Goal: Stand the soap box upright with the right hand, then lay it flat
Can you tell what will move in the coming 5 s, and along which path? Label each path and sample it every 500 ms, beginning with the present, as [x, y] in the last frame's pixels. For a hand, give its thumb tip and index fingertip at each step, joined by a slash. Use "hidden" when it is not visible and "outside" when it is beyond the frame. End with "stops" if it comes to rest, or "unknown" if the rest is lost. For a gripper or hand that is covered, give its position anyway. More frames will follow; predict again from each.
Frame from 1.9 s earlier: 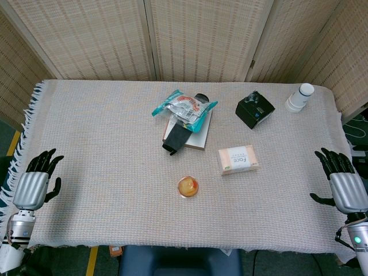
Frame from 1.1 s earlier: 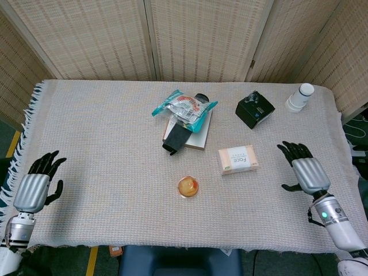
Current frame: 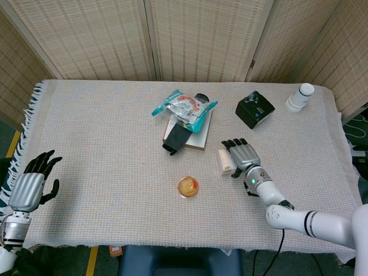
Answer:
pale peach soap box: [238, 160] [237, 161] [235, 157] [229, 148] [232, 154] [236, 156] [240, 158] [242, 161] [243, 162] stops
right robot hand: [232, 176]/[222, 142] [228, 174]/[221, 147] [225, 170]/[219, 145] [222, 156]/[228, 130] [230, 160]/[234, 134] [235, 161]/[238, 135] [239, 164]/[241, 139] [242, 168]/[242, 143] [245, 170]/[243, 143] [251, 171]/[251, 140] [257, 171]/[252, 134]

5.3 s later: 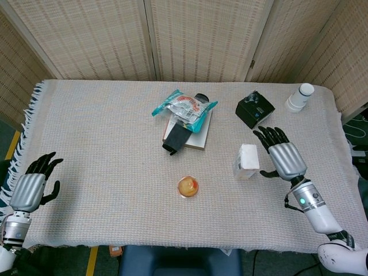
pale peach soap box: [246, 162] [246, 162] [246, 162] [246, 162] [246, 162] [245, 161] [237, 148] [228, 150] [226, 152] [229, 154] [233, 157]
right robot hand: [260, 171]/[253, 131] [255, 170]/[247, 129] [251, 172]/[243, 134] [250, 171]/[243, 139] [250, 171]/[244, 143] [249, 169]/[244, 143] [245, 156]/[250, 131] [239, 158]/[243, 133] [238, 161]/[239, 136] [240, 164]/[242, 139] [245, 166]/[246, 142]

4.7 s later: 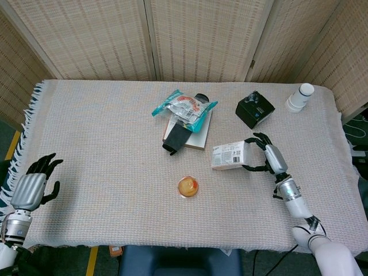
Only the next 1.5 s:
pale peach soap box: [231, 155] [234, 158] [236, 160] [237, 160]
right robot hand: [242, 166]/[244, 140] [246, 167]/[247, 143] [249, 170]/[250, 144] [250, 174]/[252, 142]

